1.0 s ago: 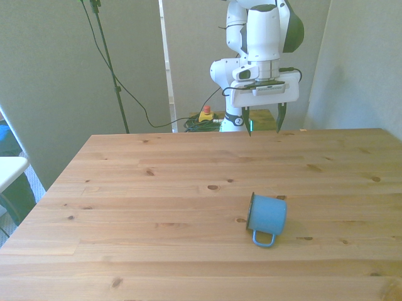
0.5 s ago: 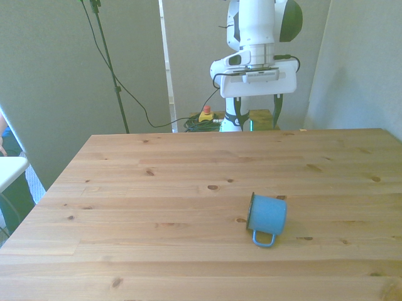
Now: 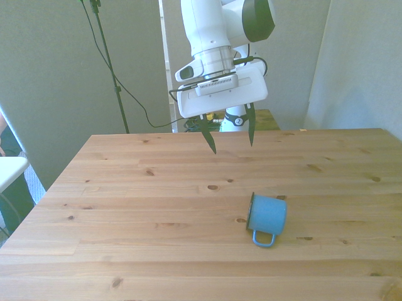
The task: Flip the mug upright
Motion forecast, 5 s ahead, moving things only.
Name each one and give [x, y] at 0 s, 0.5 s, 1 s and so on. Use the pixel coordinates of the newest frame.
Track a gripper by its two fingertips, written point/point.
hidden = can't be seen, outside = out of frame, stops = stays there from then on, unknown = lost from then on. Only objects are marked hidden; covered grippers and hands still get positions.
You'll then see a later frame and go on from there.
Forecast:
gripper: [215, 138]/[247, 132] [215, 168]/[248, 157] [214, 195]/[243, 180] [233, 207]/[262, 189] [249, 219]/[276, 199] [258, 220]/[284, 197] [259, 217]/[284, 193] [256, 212]/[279, 188] [252, 211]/[273, 188] [261, 211]/[272, 199] [266, 205]/[267, 204]

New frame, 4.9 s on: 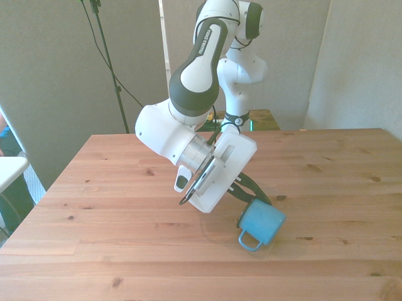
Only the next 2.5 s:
blue enamel mug: [261, 223] [259, 212] [253, 207] [243, 210] [239, 212] [235, 214]
gripper: [265, 207]/[268, 203] [269, 195]/[269, 195] [271, 199]/[271, 199] [256, 209]/[256, 209] [254, 212]/[254, 212] [252, 213]/[252, 213]

